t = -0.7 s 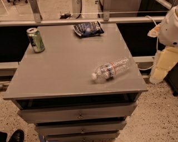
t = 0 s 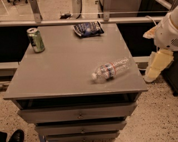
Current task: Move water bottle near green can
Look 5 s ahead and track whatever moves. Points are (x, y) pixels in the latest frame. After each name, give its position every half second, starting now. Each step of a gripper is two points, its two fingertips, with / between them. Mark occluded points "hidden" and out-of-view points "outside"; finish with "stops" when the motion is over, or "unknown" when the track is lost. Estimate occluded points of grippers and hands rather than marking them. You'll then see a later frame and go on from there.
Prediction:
clear plastic water bottle: (112, 69) (112, 69) (112, 69) (112, 69) (112, 69) (112, 69) (110, 68) (108, 66) (109, 61) (111, 55) (102, 50)
robot gripper with yellow fingers: (144, 36)/(148, 80) (138, 39)/(141, 79) (132, 42)/(134, 78) (127, 45)/(129, 78) (125, 48)/(126, 78) (123, 49)/(125, 78) (121, 53)/(122, 74) (119, 56)/(120, 69) (121, 50)/(123, 62) (123, 45)/(125, 56) (114, 40)/(116, 51)

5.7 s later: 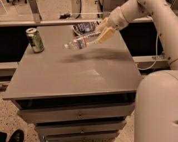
clear plastic water bottle: (85, 40) (75, 36) (68, 39) (61, 44) (57, 47) (53, 49) (50, 48) (49, 48) (48, 47) (49, 47) (50, 47)
robot gripper with yellow fingers: (96, 30)/(98, 41) (86, 26)/(88, 37) (77, 29)/(80, 39) (71, 34)/(73, 44) (68, 38)/(70, 48) (64, 39)/(67, 50) (61, 38)/(64, 48) (60, 37)/(62, 48) (58, 35)/(60, 46) (69, 29)/(70, 47) (79, 23)/(79, 47)

